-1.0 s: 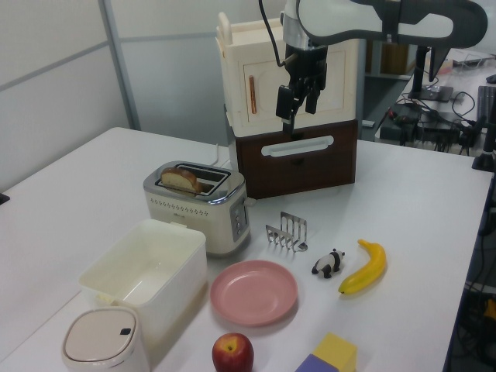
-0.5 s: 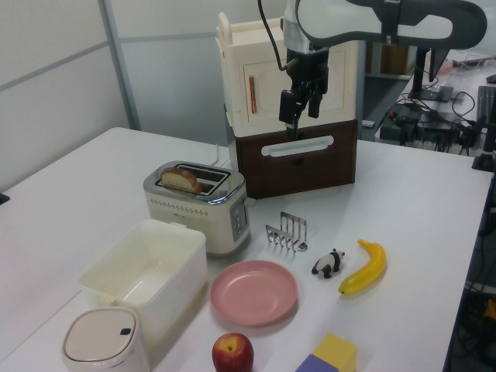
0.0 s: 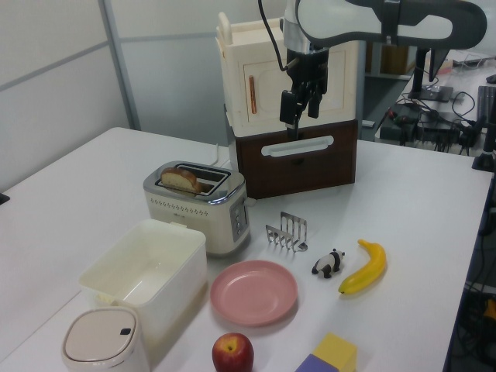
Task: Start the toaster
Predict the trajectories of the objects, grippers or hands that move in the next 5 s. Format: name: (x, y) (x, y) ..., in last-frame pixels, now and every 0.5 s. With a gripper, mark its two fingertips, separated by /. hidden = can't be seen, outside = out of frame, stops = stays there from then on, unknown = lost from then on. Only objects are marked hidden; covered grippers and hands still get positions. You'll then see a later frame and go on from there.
gripper: (312, 118)/(292, 137) (312, 119)/(292, 137) (304, 133)/(300, 137) (299, 148)/(299, 148) (264, 191)/(264, 191) (264, 197)/(263, 198) (257, 193)/(257, 193) (258, 194)/(257, 194) (257, 198)/(257, 198) (255, 201)/(255, 201) (252, 201)/(252, 202)

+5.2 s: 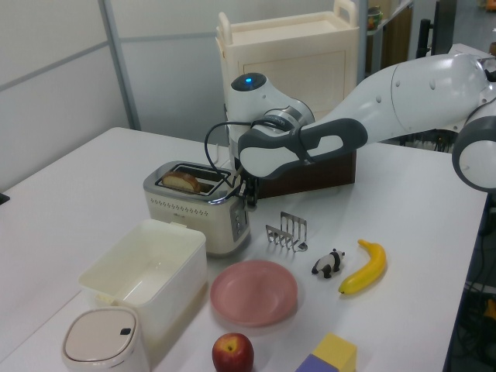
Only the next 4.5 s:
toaster lever: (251, 208) (251, 211) (251, 217) (251, 221) (251, 222) (250, 205) stops
gripper: (252, 203)/(252, 203) (252, 205)/(252, 205) (253, 212)/(253, 212) (253, 216)/(253, 216) (253, 216)/(253, 216) (251, 201)/(250, 201) (258, 175)/(258, 175) (272, 152)/(272, 153) (286, 134)/(283, 135) (309, 116)/(288, 131)

